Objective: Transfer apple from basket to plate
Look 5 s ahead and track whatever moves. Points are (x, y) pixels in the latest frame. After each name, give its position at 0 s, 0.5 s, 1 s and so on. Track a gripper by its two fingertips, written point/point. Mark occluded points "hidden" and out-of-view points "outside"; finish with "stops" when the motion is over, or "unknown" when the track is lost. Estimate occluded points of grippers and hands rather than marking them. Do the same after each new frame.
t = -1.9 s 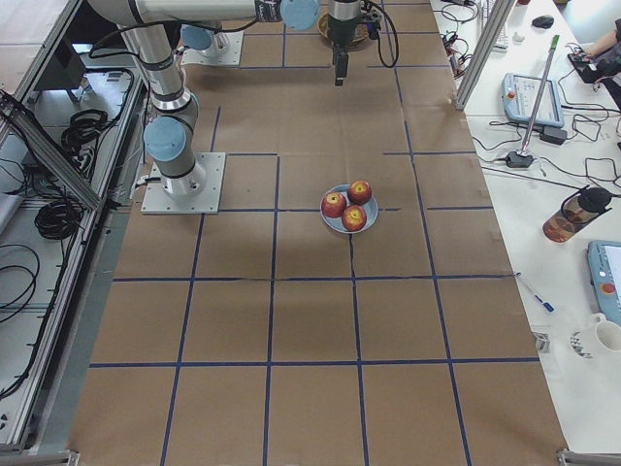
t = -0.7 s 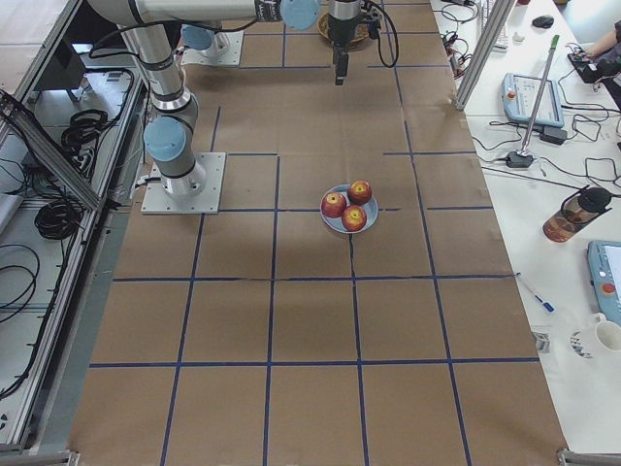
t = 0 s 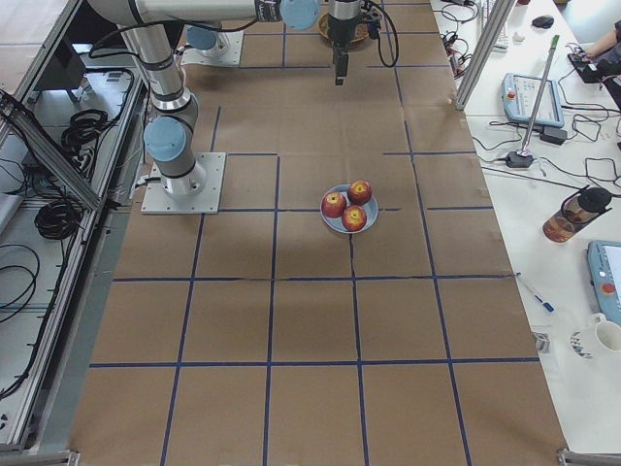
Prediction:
robot's left gripper: outside/(327, 1) outside/(335, 7) (343, 6)/(340, 17) (343, 15)/(341, 26) (342, 24)/(341, 35) (343, 26)/(343, 37) (343, 29)/(343, 39) (348, 24)/(347, 31) (347, 38)/(348, 46) (344, 74)/(347, 83) (343, 97)/(346, 107)

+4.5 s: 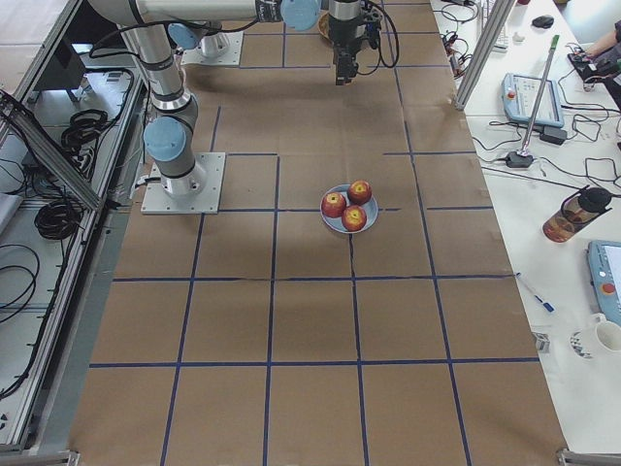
robot's left gripper: (344, 77)/(347, 85) (343, 98)/(346, 107) (341, 99)/(344, 108) (341, 98)/(344, 108) (341, 96)/(344, 109) (345, 76)/(350, 91) (352, 26)/(354, 41) outside/(340, 5) outside/(335, 1) stops
robot's right gripper: (337, 65)/(339, 85) (337, 65)/(339, 85) (337, 65)/(339, 84) (337, 65)/(339, 85) (339, 65)/(341, 84) (338, 64)/(340, 83) (345, 65)/(347, 85) (358, 64)/(359, 82) (357, 67)/(357, 84) (346, 83)/(347, 98) (342, 97)/(343, 112)

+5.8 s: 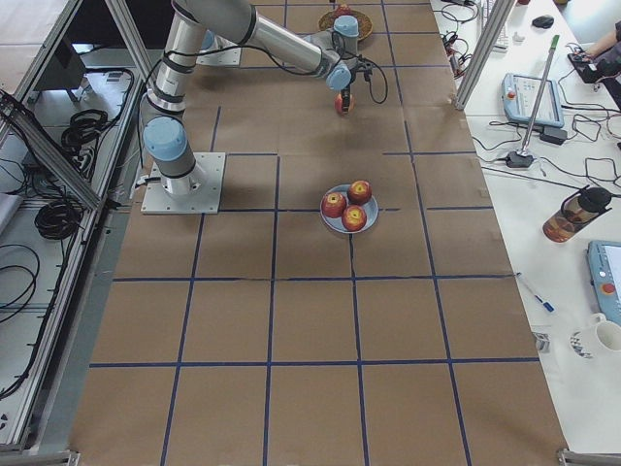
red-yellow apple: (343, 103) (363, 106) (376, 136) (374, 173) (367, 191) (361, 192) (356, 193) (354, 193) stops
robot's right gripper: (348, 96)/(348, 106) (364, 94)/(366, 104) (378, 135)/(383, 147) (366, 187)/(373, 200) (350, 190)/(356, 204) (351, 187)/(356, 200) (356, 190)/(361, 202) (354, 188)/(360, 203) (352, 185)/(360, 203) (362, 167)/(373, 189) (368, 121)/(377, 143)

